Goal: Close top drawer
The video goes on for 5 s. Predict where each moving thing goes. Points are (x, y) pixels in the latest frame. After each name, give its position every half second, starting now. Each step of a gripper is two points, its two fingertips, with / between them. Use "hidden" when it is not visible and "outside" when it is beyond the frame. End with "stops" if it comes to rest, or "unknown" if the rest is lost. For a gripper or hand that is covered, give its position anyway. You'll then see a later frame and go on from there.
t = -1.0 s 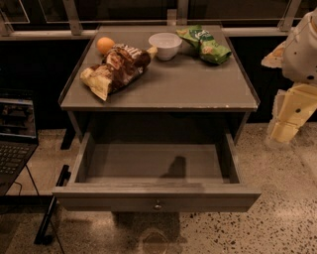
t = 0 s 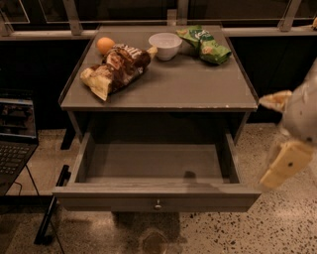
gray wooden drawer with metal knob: (158, 165) (158, 165) (158, 165) (158, 165) (158, 165) (158, 165) (158, 165) (158, 159) (158, 154) (158, 146) (158, 140)
white robot gripper with yellow fingers: (260, 101)/(264, 187) (245, 151)/(231, 220) (235, 174)/(220, 223) (228, 182)/(221, 209) (221, 190)/(221, 195) (216, 202)/(217, 208) (212, 214)/(212, 220) (203, 208)/(204, 214) (195, 202)/(196, 207) (195, 198)/(196, 203) (191, 189)/(192, 194)

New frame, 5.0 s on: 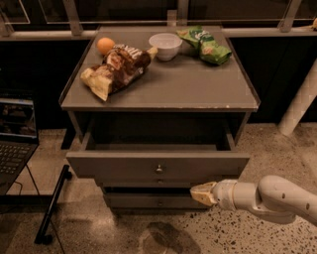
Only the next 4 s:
gray wooden drawer with metal knob: (158, 140) (158, 136) (158, 129) (158, 126) stops
white robot gripper with yellow fingers: (191, 189)/(192, 194) (186, 176)/(187, 181) (185, 166)/(186, 170) (182, 156)/(184, 160) (180, 151)/(182, 156) (184, 166)/(186, 170) (188, 180)/(191, 185) (192, 189)/(192, 196) (194, 184)/(189, 198)

